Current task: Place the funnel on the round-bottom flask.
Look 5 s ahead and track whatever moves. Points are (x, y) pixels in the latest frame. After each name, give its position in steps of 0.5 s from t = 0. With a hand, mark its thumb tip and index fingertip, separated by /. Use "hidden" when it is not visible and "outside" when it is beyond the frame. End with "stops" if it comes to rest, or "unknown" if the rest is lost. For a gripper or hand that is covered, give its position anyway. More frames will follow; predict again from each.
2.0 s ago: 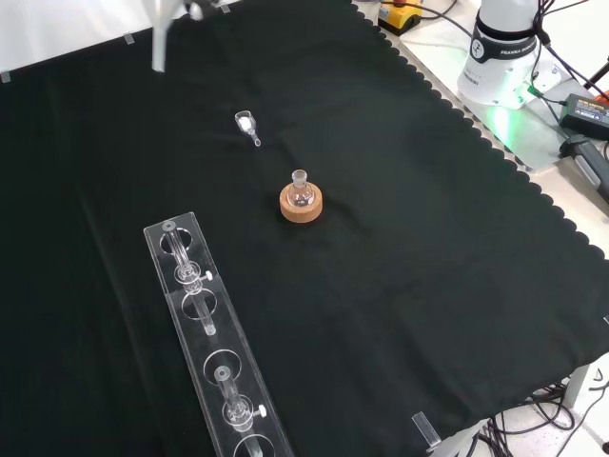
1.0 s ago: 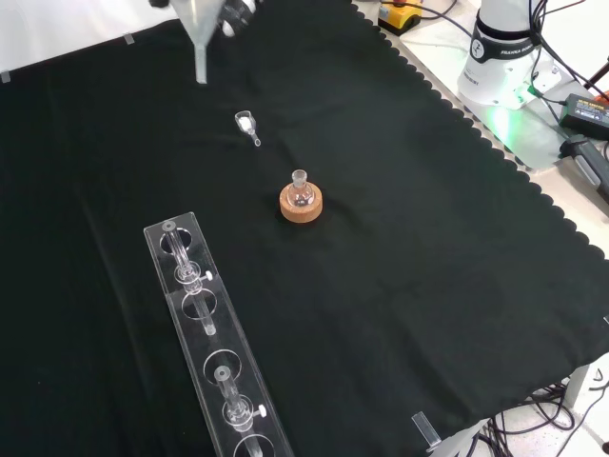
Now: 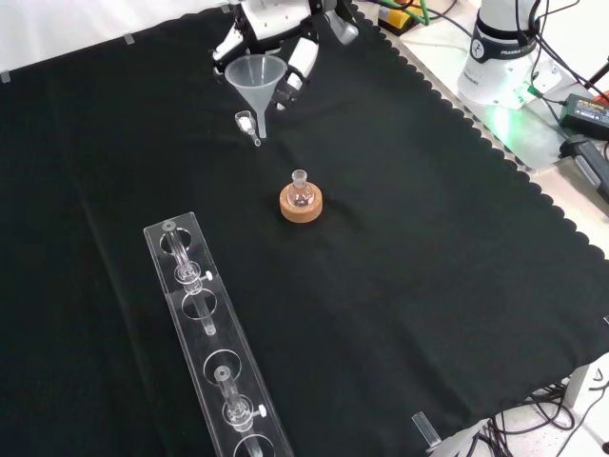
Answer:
translucent plastic funnel: (257, 84) (274, 100) (288, 113) (291, 122) (292, 131) (292, 137) (291, 140) (291, 144) (293, 146) (296, 158) (295, 160)
white five-fingered robot hand: (280, 107)/(229, 79) (296, 124)/(247, 98) (310, 136)/(262, 113) (314, 145)/(266, 123) (314, 153)/(267, 132) (315, 159)/(267, 139) (314, 162)/(267, 142) (310, 168)/(267, 144) (313, 169)/(269, 146) (315, 182)/(272, 156) (315, 184)/(272, 158)

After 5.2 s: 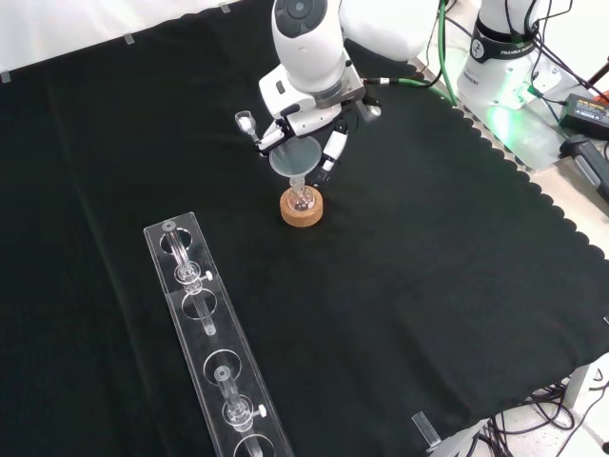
white five-fingered robot hand: (315, 185)/(272, 159) (311, 179)/(268, 154) (313, 182)/(270, 157) (315, 185)/(272, 159) (311, 185)/(268, 160) (312, 183)/(269, 158) (319, 186)/(271, 162) (322, 189)/(264, 165) (325, 190)/(258, 165) (329, 187)/(258, 164) (328, 183)/(257, 160)

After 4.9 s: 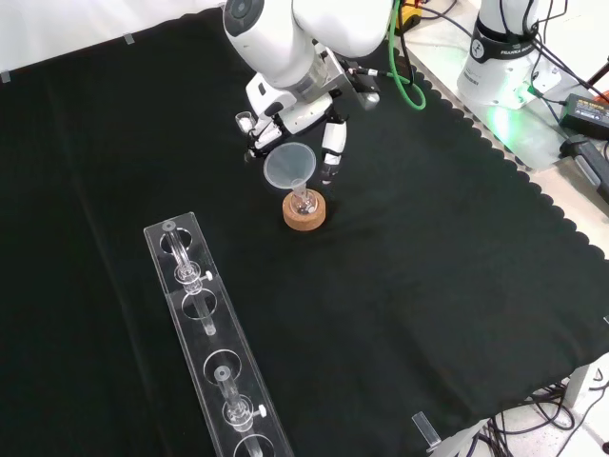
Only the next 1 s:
white five-fingered robot hand: (326, 183)/(257, 160) (332, 184)/(256, 160) (325, 169)/(249, 146)

